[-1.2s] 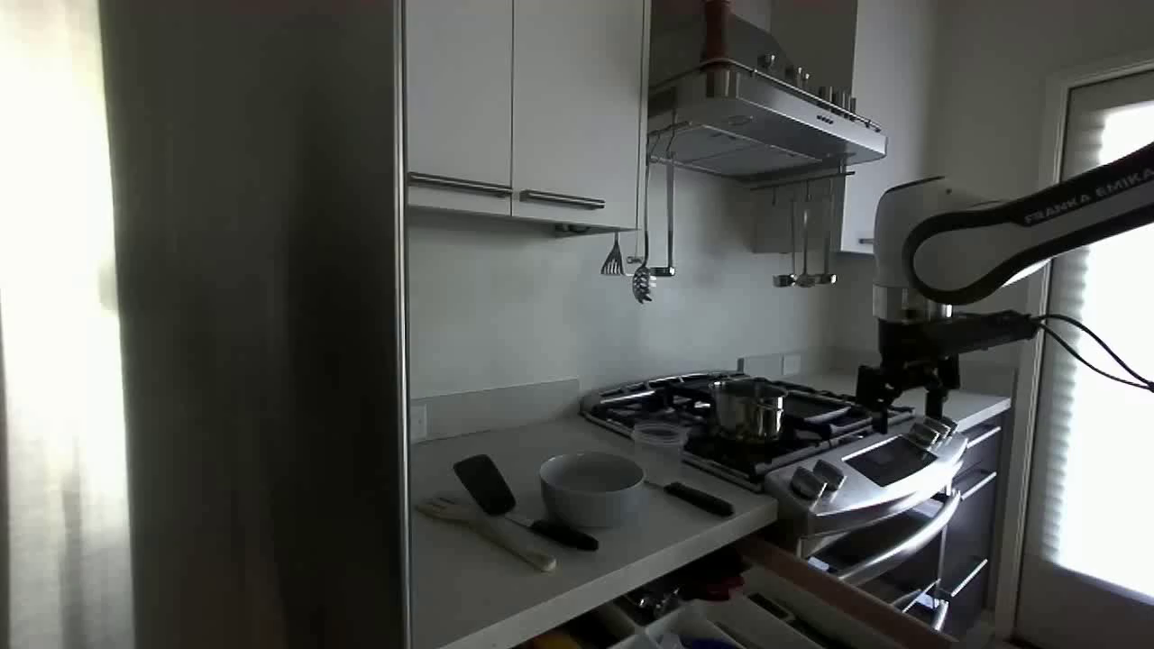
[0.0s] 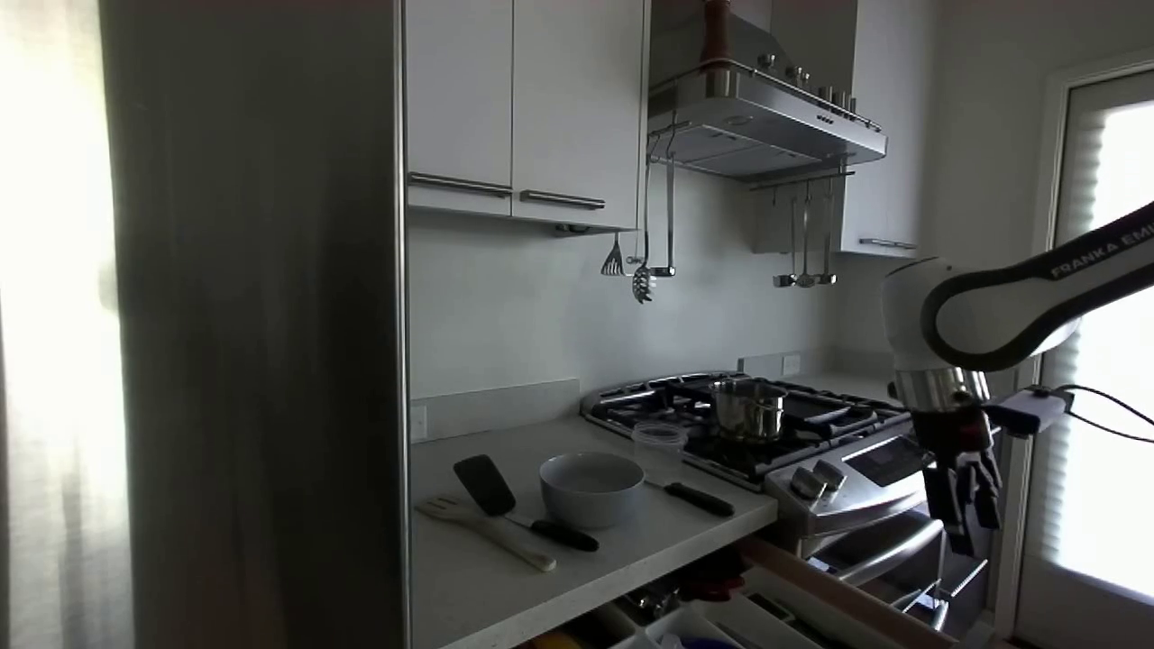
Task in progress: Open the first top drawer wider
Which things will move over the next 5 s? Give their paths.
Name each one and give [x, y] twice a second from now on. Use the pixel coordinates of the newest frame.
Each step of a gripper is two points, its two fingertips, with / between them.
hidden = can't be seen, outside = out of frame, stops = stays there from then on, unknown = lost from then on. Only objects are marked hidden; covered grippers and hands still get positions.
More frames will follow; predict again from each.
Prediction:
wooden utensil drawer: [725, 617] [725, 617] [725, 617] [725, 617] [725, 617] [725, 617] [738, 623] [754, 631] stops
gripper: [990, 528]/[966, 553] [1001, 559]/[988, 590] [972, 586]/[965, 621] [933, 632]/outside [892, 646]/outside outside outside outside outside outside [814, 600]/outside

